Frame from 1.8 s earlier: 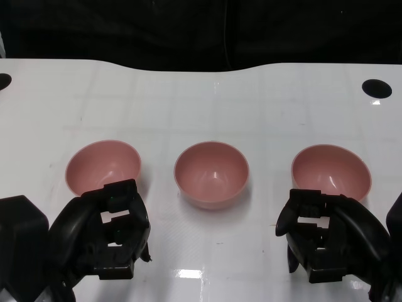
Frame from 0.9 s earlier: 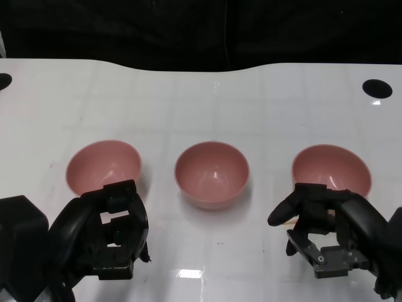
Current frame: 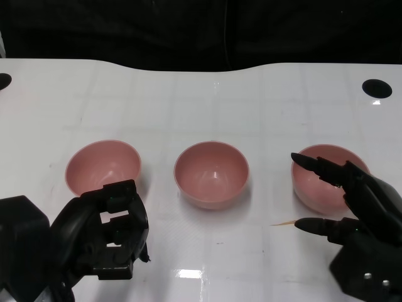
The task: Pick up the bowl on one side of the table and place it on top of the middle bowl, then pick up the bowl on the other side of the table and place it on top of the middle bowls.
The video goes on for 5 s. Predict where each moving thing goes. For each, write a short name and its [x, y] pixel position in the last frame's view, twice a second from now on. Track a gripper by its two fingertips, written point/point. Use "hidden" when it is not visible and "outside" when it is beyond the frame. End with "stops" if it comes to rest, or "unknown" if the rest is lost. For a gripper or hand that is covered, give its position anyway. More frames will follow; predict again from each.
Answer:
pink bowl: [331, 179] [331, 179] [335, 179] [327, 157] [281, 108] [244, 123] [220, 136] [217, 149] [214, 161] [212, 169] [212, 169]
left gripper: [143, 239]/[148, 229] [147, 237]/[151, 226] [148, 236]/[153, 225] [149, 234]/[153, 223] [150, 233]/[154, 223] [151, 234]/[155, 223] [152, 234]/[157, 223] [153, 232]/[158, 222] [154, 231]/[160, 220] [154, 229]/[160, 218] [151, 224]/[157, 214]
right gripper: [295, 223]/[291, 155] [316, 228]/[305, 163] [320, 221]/[312, 181] [307, 189]/[303, 164] [266, 152]/[263, 129] [236, 169]/[230, 147] [218, 182]/[208, 154] [217, 188]/[201, 145] [215, 194]/[194, 136] [229, 203]/[206, 145] [264, 215]/[245, 183]

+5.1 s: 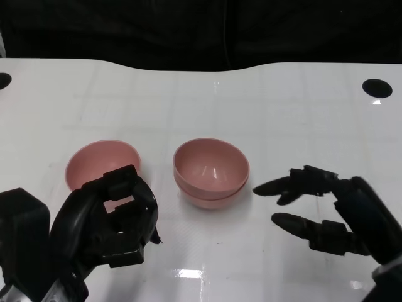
pink bowl: [212, 169] [212, 169] [212, 169] [212, 169] [212, 169] [212, 169] [212, 169] [211, 169] [211, 169] [210, 169] [203, 170]
pink bowl: [104, 174] [104, 174] [104, 174] [104, 174] [104, 174] [104, 174] [103, 175] [131, 149] [159, 124] [187, 98] [187, 126]
left gripper: [151, 223]/[156, 213] [153, 220]/[153, 179] [155, 217]/[149, 145] [122, 220]/[124, 142] [111, 218]/[117, 155] [112, 219]/[118, 161] [117, 212]/[127, 182] [141, 192]/[150, 163] [165, 172]/[173, 144] [188, 152]/[197, 125] [189, 177]/[202, 145]
right gripper: [271, 218]/[252, 191] [285, 229]/[274, 214] [298, 240]/[295, 237] [295, 235]/[292, 231] [296, 234]/[293, 230] [296, 234]/[293, 230] [294, 235]/[291, 231] stops

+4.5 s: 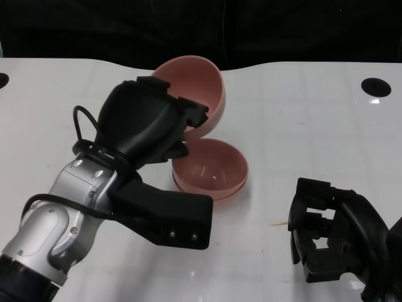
pink bowl: [210, 169] [203, 170] [196, 171] [198, 166] [206, 158] stops
pink bowl: [187, 98] [187, 126] [187, 154] [195, 164] [206, 154] stops
pink bowl: [210, 176] [205, 175] [199, 174] [200, 170] [206, 166] stops
left gripper: [188, 152]/[197, 125] [189, 177]/[202, 145] [189, 202]/[207, 166] [193, 219]/[217, 168] [200, 216]/[230, 145] [201, 209]/[228, 130] [189, 213]/[215, 128] [169, 214]/[193, 145] [131, 201]/[153, 197] [127, 210]/[135, 210] [125, 211]/[128, 208]
right gripper: [293, 234]/[289, 230] [292, 234]/[288, 230] [291, 234]/[287, 231] [291, 234]/[286, 231] [290, 234]/[285, 232] [290, 234]/[285, 232] [289, 235]/[284, 232] [287, 235]/[280, 233] [288, 228]/[278, 227] [288, 228]/[278, 228] [290, 230]/[281, 229]

